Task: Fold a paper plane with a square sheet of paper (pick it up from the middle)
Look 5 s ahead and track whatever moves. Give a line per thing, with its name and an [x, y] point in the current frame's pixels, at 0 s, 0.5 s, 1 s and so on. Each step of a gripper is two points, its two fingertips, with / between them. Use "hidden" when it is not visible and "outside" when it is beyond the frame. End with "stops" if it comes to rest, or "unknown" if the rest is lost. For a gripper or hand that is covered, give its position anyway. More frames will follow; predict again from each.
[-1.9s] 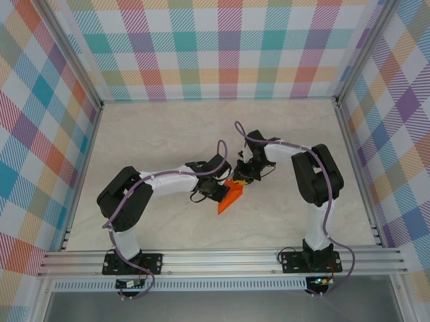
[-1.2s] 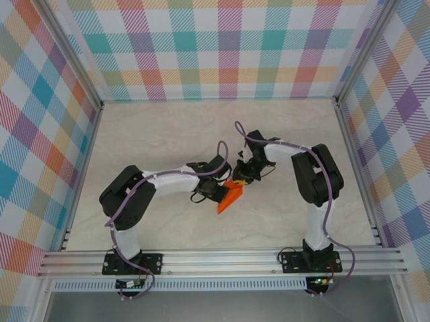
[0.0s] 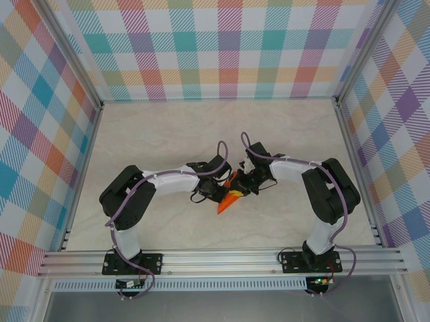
robot's right gripper: [230, 192]/[231, 193] [231, 193]/[232, 194] [234, 198]/[235, 198] [235, 193]/[236, 194] [238, 192]/[239, 193] [239, 193]/[240, 193] [235, 198]/[236, 199] [223, 203]/[224, 204] [224, 206]/[225, 206] [226, 203]/[227, 204] [243, 186]/[244, 187]

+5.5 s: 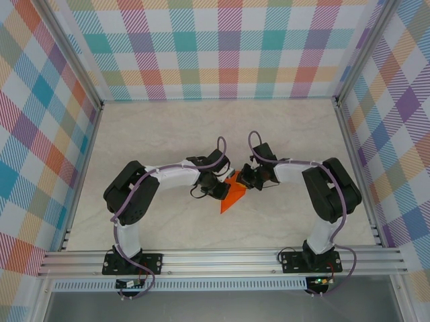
robot's right gripper: [237, 183]/[237, 183] [236, 183]/[237, 183] [238, 181]/[239, 182] [236, 206]/[237, 207] [223, 205]/[224, 206] [223, 208]/[224, 208] [222, 207]/[223, 207] [221, 210]/[223, 211] stops

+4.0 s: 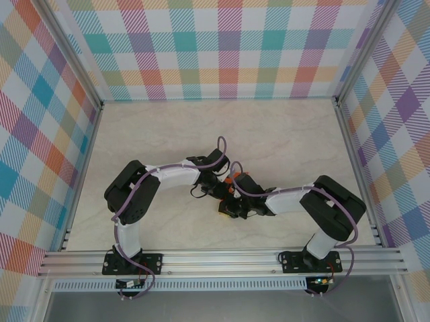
robot's right gripper: [219, 212]/[220, 212] [219, 210]/[220, 211] [220, 212]/[221, 213] [224, 202]/[226, 203] [225, 206]/[227, 206] [229, 201]/[230, 202] [231, 198]/[232, 199] [233, 196]/[234, 198] [237, 192]/[239, 193] [239, 185]/[241, 187] [242, 189]/[243, 191]

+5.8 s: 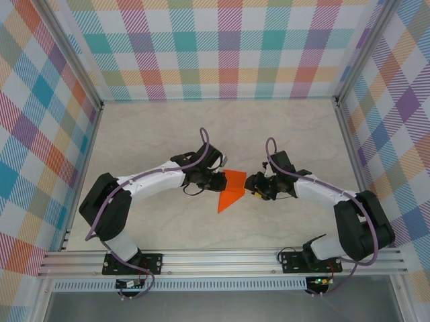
robot's left gripper: [222, 186]/[224, 186] [219, 191]/[220, 191] [218, 187]/[218, 187] [225, 188]/[225, 188] [222, 191]/[222, 191] [222, 191]/[222, 191] [217, 188]/[223, 189] [214, 201]/[223, 204] [219, 206]/[230, 211] [220, 203]/[230, 207] [221, 202]/[226, 204]
robot's right gripper: [245, 188]/[252, 192] [240, 191]/[247, 196] [239, 191]/[246, 196] [239, 190]/[246, 196] [237, 187]/[244, 193] [234, 186]/[241, 191] [235, 189]/[236, 191] [234, 192]/[234, 193] [234, 191]/[235, 192] stops

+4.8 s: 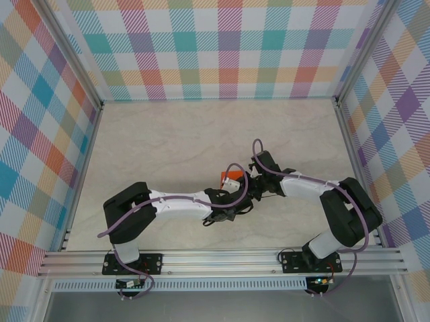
orange folded paper: [232, 188] [234, 188] [234, 190] [236, 197] [230, 197] stops
robot's left gripper: [221, 203]/[227, 205] [221, 202]/[224, 203] [227, 202]/[227, 202] [220, 211]/[220, 211] [220, 212]/[220, 212] [218, 212]/[219, 213] [216, 211]/[220, 214] [214, 209]/[220, 212] [213, 210]/[219, 213] [215, 212]/[217, 212] [215, 212]/[215, 212]
robot's right gripper: [232, 191]/[235, 193] [231, 190]/[234, 192] [236, 187]/[241, 191] [240, 187]/[247, 192] [236, 189]/[244, 195] [232, 193]/[238, 197] [230, 191]/[233, 194] [230, 190]/[232, 192] [230, 189]/[232, 192] [229, 190]/[232, 192] [230, 186]/[238, 191]

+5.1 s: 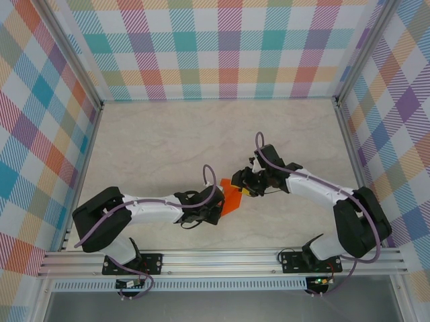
robot's right gripper: [231, 185]/[238, 190] [227, 193]/[230, 195] [220, 194]/[223, 196] [221, 194]/[223, 196] [222, 195]/[224, 196] [219, 195]/[222, 196] stops

